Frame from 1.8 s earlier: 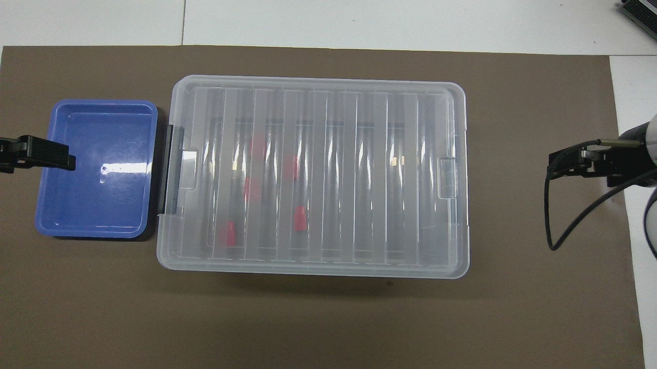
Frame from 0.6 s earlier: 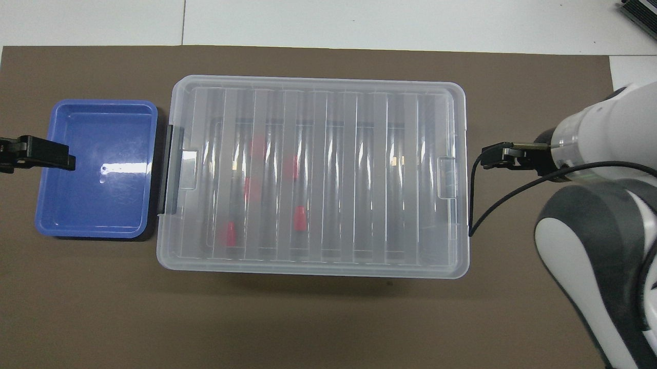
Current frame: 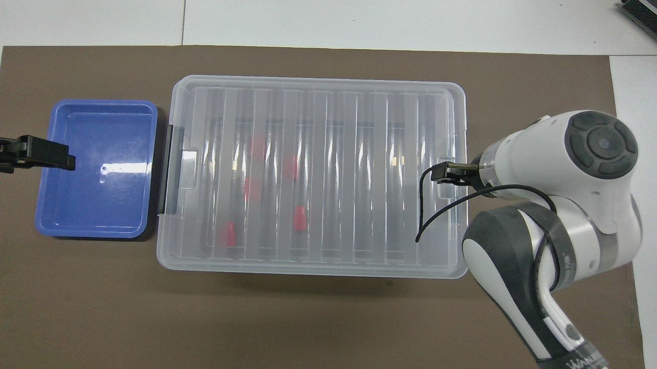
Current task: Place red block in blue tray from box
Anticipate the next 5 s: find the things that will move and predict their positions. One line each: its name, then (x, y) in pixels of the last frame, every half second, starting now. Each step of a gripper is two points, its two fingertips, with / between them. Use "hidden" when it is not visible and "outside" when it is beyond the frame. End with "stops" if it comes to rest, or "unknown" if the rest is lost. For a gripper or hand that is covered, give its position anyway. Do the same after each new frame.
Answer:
clear plastic box lid: (314, 176) (336, 177) (357, 177) (382, 177) (403, 179) (421, 180) (434, 181) stops
robot's left gripper: (68, 162)/(10, 165) (68, 162)/(10, 165) (68, 162)/(10, 165) (68, 162)/(10, 165) (77, 163)/(19, 164) (165, 158)/(108, 163) (232, 166)/(186, 173) (239, 165)/(198, 174) (252, 173)/(215, 182) (263, 184)/(228, 192) (253, 189)/(239, 192)
robot's right gripper: (486, 185)/(442, 179) (510, 193)/(468, 188) (538, 188)/(497, 187) (562, 186)/(520, 187) (583, 186)/(541, 190) (600, 188)/(558, 193) (611, 189)/(570, 195) (626, 184)/(580, 188) (591, 173)/(538, 169) (605, 161)/(549, 154) (613, 177)/(557, 169)

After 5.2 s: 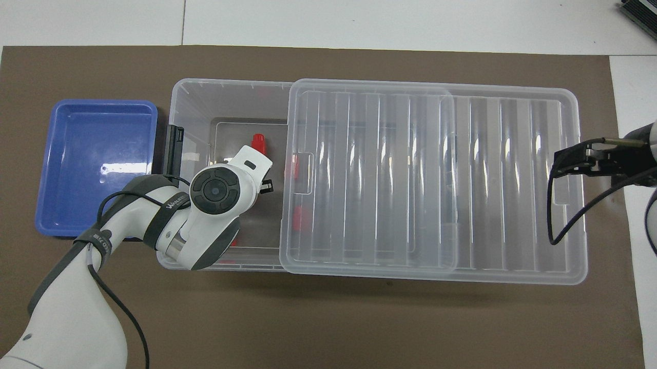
red block: hidden (241, 175) (176, 175) (79, 169) (46, 162) (72, 162) (90, 164) (98, 168) (102, 173) stops
robot's left gripper: (252, 188)/(239, 191) (242, 171)/(228, 175) (197, 169)/(179, 172) (85, 168)/(64, 168) (37, 163)/(18, 161) (77, 162)/(60, 161) (101, 165)/(87, 165) (104, 170)/(90, 169) (106, 174)/(92, 173) stops

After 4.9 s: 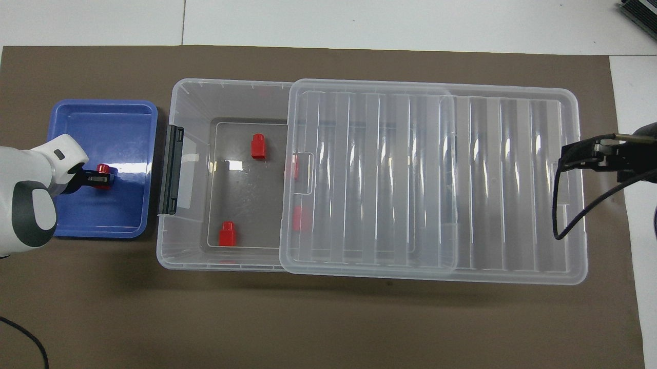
clear plastic box lid: (434, 181) (434, 181) (434, 181) (434, 181) (434, 181) (434, 181) (434, 181) (434, 181) (434, 181) (430, 181) (404, 180)
robot's left gripper: (109, 177)/(94, 176) (111, 177)/(90, 175) (98, 172)/(76, 170) (60, 167)/(20, 165) (33, 161)/outside (13, 183)/outside (60, 185)/outside (62, 186)/(1, 182) (59, 184)/outside stops
robot's right gripper: (618, 176)/(563, 166) (618, 176)/(563, 166) (618, 176)/(563, 166) (618, 176)/(563, 166) (618, 176)/(563, 166) (622, 176)/(567, 166) (633, 170)/(612, 164) (654, 178)/(654, 178) (639, 185)/(639, 185) (596, 181)/(596, 181) (554, 176)/(554, 176)

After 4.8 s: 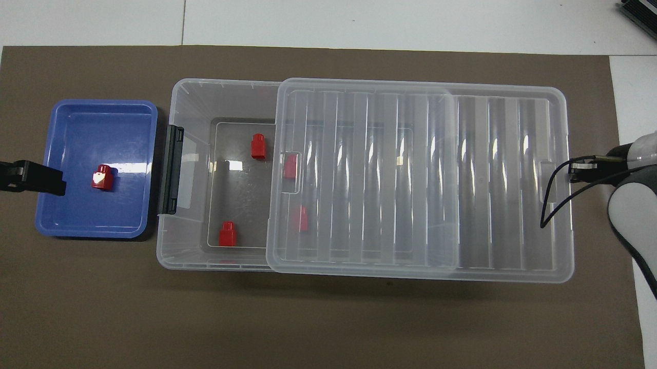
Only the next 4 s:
clear plastic box lid: (421, 180) (367, 178) (314, 176) (308, 176) stops
robot's right gripper: (569, 177)/(569, 177) (512, 176)/(511, 176) (468, 180)/(467, 180) (461, 181)/(461, 181) (497, 173)/(481, 174) (571, 170)/(524, 166) (616, 166)/(561, 159) (644, 171)/(589, 159) (629, 172)/(572, 164)

